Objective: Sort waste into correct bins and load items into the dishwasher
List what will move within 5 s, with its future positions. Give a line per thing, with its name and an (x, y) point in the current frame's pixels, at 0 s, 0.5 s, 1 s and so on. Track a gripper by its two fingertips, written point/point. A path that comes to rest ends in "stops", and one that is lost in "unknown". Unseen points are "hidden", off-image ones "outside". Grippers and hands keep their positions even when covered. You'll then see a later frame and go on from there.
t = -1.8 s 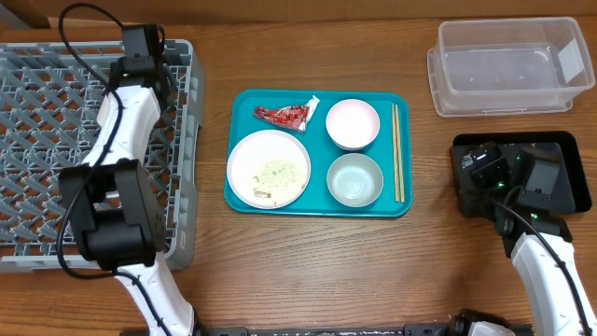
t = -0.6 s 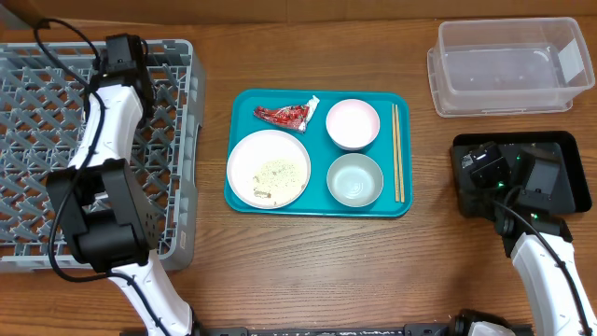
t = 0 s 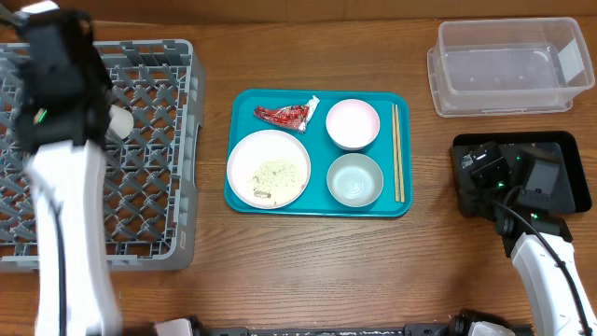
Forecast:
grey bowl: (354, 180) (354, 180) (354, 180) (354, 180) (354, 180) hidden hidden (354, 180) (354, 180) hidden (175, 101)
robot's left gripper: (38, 71)/(77, 56) (196, 103)/(248, 105) (321, 162)/(366, 187) (355, 178)/(381, 190) (368, 185)/(391, 197) (362, 195)/(382, 206) (362, 189)/(379, 201) (365, 202)/(376, 212) (373, 197)/(374, 198) (383, 188)/(383, 189) (294, 100)/(294, 100)

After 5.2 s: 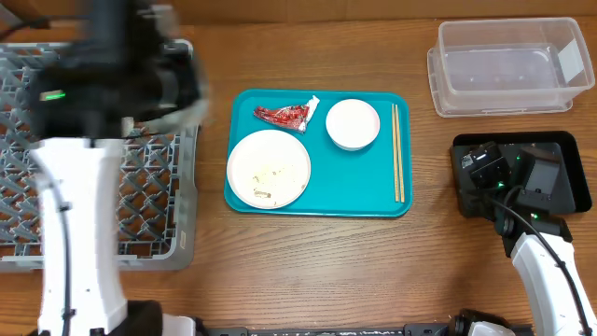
grey bowl: (175, 101) (124, 133) (120, 140) (113, 141) (115, 136) (115, 140) (113, 136) (112, 132) (98, 142) (97, 171) (96, 171)
robot's left gripper: (191, 86)/(192, 86) (128, 119)/(129, 119) (111, 125)/(111, 124) (102, 126)/(102, 125) (102, 120)/(102, 119) (102, 124)/(102, 124) (107, 125)/(107, 125) (111, 130)/(111, 130) (98, 150)/(98, 146) (52, 181)/(59, 160) (75, 140)/(77, 133)

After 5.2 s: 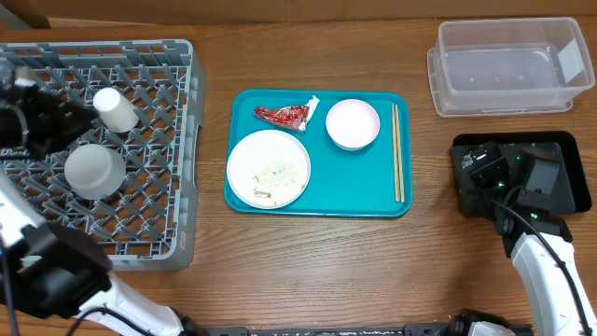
pink bowl: (353, 124) (353, 124) (353, 124) (353, 124) hidden hidden hidden (177, 63) (117, 83) (67, 94) (58, 79)
robot's left gripper: (95, 122)/(98, 113) (237, 118)/(273, 118) (328, 119)/(348, 130) (357, 124)/(373, 142) (361, 133)/(373, 148) (362, 150)/(362, 150) (365, 128)/(365, 129) (205, 57)/(205, 56) (83, 87)/(83, 87) (55, 71)/(55, 71) (52, 72)/(52, 72)

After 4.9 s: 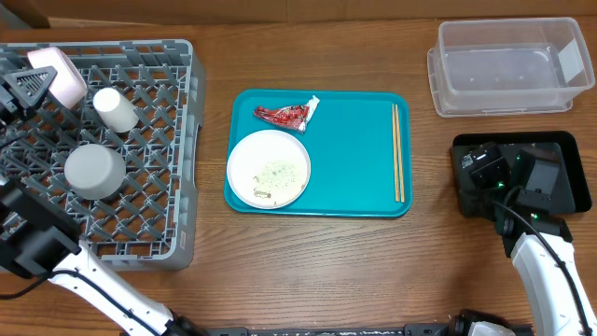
pink bowl: (59, 77) (57, 92) (53, 101) (47, 121) (47, 125) (47, 126) (52, 131) stops
robot's left gripper: (51, 70)/(51, 70) (51, 88)/(51, 88) (48, 100)/(44, 95) (20, 141)/(10, 110) outside (19, 89)/(19, 89) (44, 124)/(44, 124) (38, 127)/(40, 125) (67, 43)/(97, 19) (268, 110)/(309, 107) (281, 120)/(320, 123)

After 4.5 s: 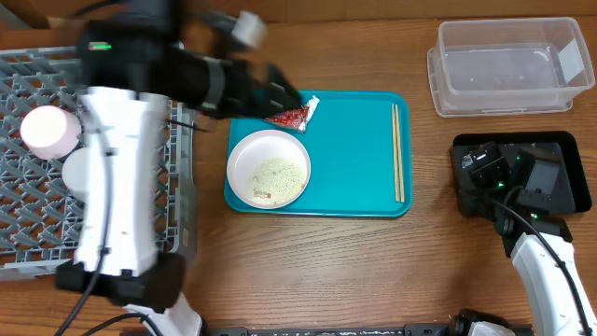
robot's left gripper: (268, 110)/(309, 107) (281, 120)/(320, 123) (295, 140)/(322, 141) (351, 144)/(376, 146) (392, 152)/(422, 155) (385, 158)/(412, 160) (380, 171)/(399, 172) stops

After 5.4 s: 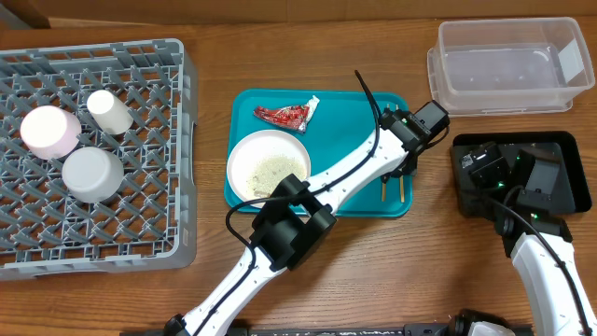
wooden chopstick: (386, 152) (336, 121) hidden (156, 90) (160, 105) (159, 112) (157, 110) (168, 131) stops
robot's left gripper: (385, 169)/(385, 169) (343, 157)/(344, 157) (257, 77)/(257, 77) (153, 74)/(153, 74) (167, 129)/(167, 129) (153, 127)/(154, 127) (154, 125)/(154, 125) (145, 125)/(164, 125) (154, 116)/(200, 109) (266, 71)/(296, 62) (343, 122)/(386, 126)

